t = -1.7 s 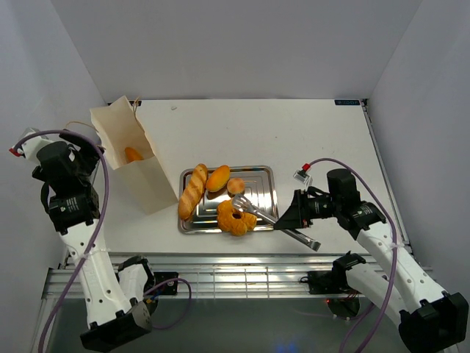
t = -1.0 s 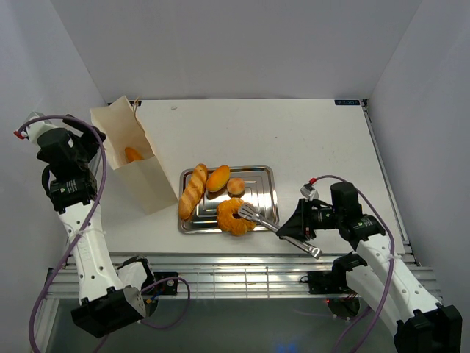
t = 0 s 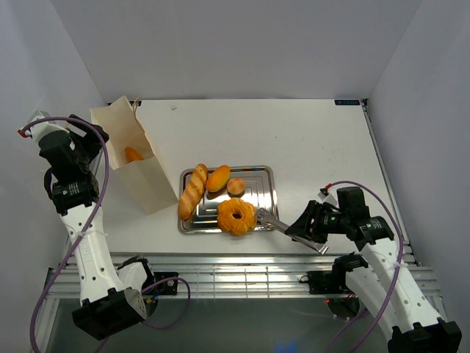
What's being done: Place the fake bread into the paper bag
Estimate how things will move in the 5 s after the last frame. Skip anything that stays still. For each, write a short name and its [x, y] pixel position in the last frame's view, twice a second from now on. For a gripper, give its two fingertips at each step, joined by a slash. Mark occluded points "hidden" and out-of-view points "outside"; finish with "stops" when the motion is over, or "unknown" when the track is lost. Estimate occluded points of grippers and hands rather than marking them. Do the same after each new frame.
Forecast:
ring-shaped bread: [236, 217] [236, 217] [236, 217] [235, 216] [228, 179] [162, 154] [125, 144] [107, 134] [121, 127] [126, 128] [125, 132]
metal tongs: [291, 230] [287, 234] [285, 235] [285, 232] [282, 203] [232, 170] [198, 153] [176, 145] [180, 140] [183, 140] [183, 142]
robot's left gripper: [80, 146]/[97, 127] [81, 147]/[98, 128] [82, 146]/[100, 127] [82, 146]/[100, 128] [75, 149]/[92, 129] [59, 157]/[73, 132] [43, 155]/[55, 127] [48, 153]/[61, 126] [63, 145]/[77, 121] [81, 138]/[84, 134] [84, 134]/[84, 134]
robot's right gripper: [285, 232]/[291, 238] [283, 239]/[288, 245] [280, 235]/[285, 241] [281, 234]/[282, 235] [280, 202]/[281, 202] [229, 161]/[229, 161] [201, 159]/[201, 160] [173, 152]/[174, 152] [181, 143]/[182, 144] [185, 145]/[186, 146] [181, 147]/[185, 148]

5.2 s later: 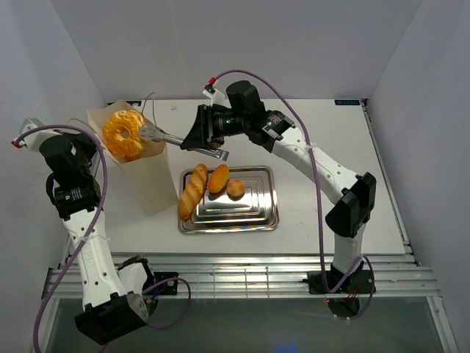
ring-shaped bread: [125, 134] [129, 148] [138, 172] stops
small round bun: [236, 188] [236, 188] [236, 188] [236, 188] [236, 188] [236, 188] [236, 188] [236, 187] [235, 186] [234, 184] [211, 168]
metal tongs: [183, 143] [185, 143] [199, 146] [244, 163] [280, 195] [280, 202] [279, 201] [276, 198] [272, 198] [273, 196] [255, 181]
robot's left gripper: [84, 134]/[84, 134] [85, 135]/[85, 135] [86, 136]/[86, 136] [86, 136]/[86, 136] [88, 136]/[88, 136] [91, 136]/[91, 136] stops
robot's right gripper: [181, 147]/[186, 149] [182, 147]/[187, 148] [189, 151]/[193, 152] [254, 165]/[256, 166] [278, 198]/[280, 201] [278, 205]/[281, 210] [276, 203]/[279, 208] [274, 198]/[278, 203] [269, 198]/[273, 202] [270, 198]/[271, 200] [269, 175]/[270, 176]

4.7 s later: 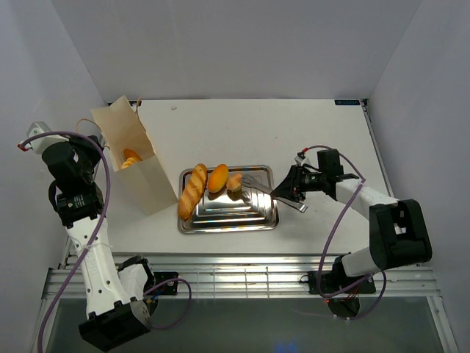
small round bun: [235, 182] [189, 156] [144, 131] [131, 141] [123, 147] hidden hidden hidden hidden hidden hidden
metal tongs: [274, 193] [239, 169] [204, 145] [189, 147] [179, 149] [189, 152] [217, 162] [246, 172] [257, 179] stops
robot's right gripper: [270, 194]/[272, 196] [255, 161]/[256, 162] [205, 149]/[206, 150] [184, 156]/[185, 157] [179, 152]/[182, 154] [185, 154]/[187, 156] [253, 147]/[254, 149] [255, 171]/[259, 174] [256, 180]/[260, 186] stops

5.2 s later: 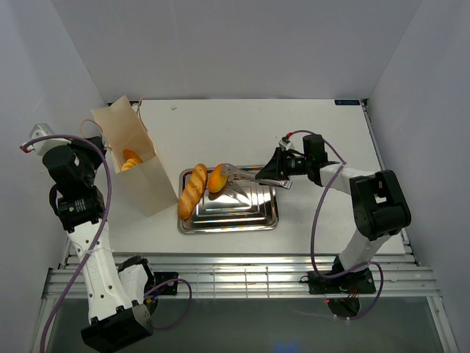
oval orange bread roll: [218, 179] [218, 179] [218, 179] [218, 179] [217, 177] [214, 175] [207, 165] [189, 150] [143, 131] [130, 135] [126, 148]
metal tongs: [256, 177] [256, 178] [256, 179] [254, 179] [254, 179] [252, 178] [249, 170] [237, 155] [201, 134] [186, 138] [181, 144]
robot's right gripper: [255, 177]/[258, 182] [256, 179]/[259, 184] [256, 181]/[260, 186] [255, 178]/[258, 184] [254, 179]/[257, 185] [254, 180]/[254, 181] [254, 178]/[255, 178] [240, 156]/[240, 156] [201, 138]/[201, 139] [190, 142]/[190, 142] [186, 147]/[187, 149]

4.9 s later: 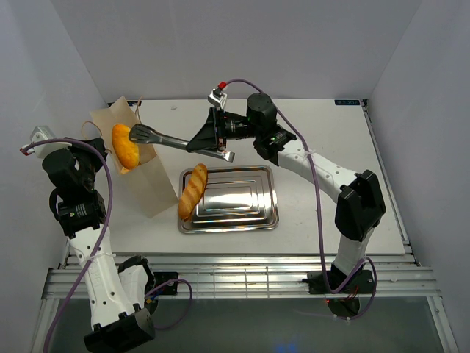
oval orange bread roll: [125, 146] [131, 159] [135, 152] stops
metal tongs: [181, 144] [181, 143] [194, 144] [240, 145] [249, 176] [249, 182] [248, 189] [241, 187] [236, 186] stops
robot's right gripper: [186, 147]/[187, 148] [185, 145]/[186, 148] [193, 149]/[194, 151] [249, 152]/[249, 153] [249, 177]/[251, 180] [248, 183]/[250, 187] [248, 189]/[250, 193] [241, 188]/[245, 193] [238, 186]/[241, 192] [234, 184]/[237, 190] [234, 187]/[237, 193]

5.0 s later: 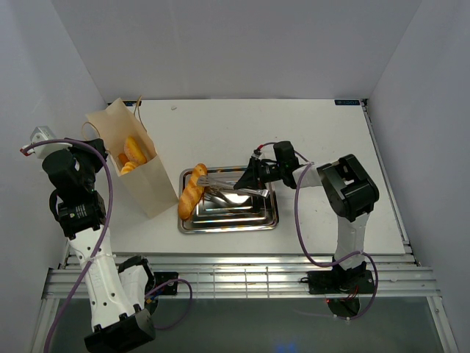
baguette: [193, 192] [192, 185] [188, 169] [168, 104] [135, 120] [131, 136] [130, 140] [129, 141] [123, 146] stops
metal tongs: [232, 187] [230, 182] [230, 172] [219, 122] [188, 130] [181, 142] [179, 142] [179, 142] [172, 147] stops
robot's right gripper: [234, 187]/[237, 193] [232, 189]/[232, 190] [233, 174]/[233, 175] [223, 128]/[224, 128] [192, 136]/[194, 136] [184, 146]/[186, 146] [182, 147]/[186, 146] [182, 147]/[185, 147] [176, 154]/[180, 153] stops

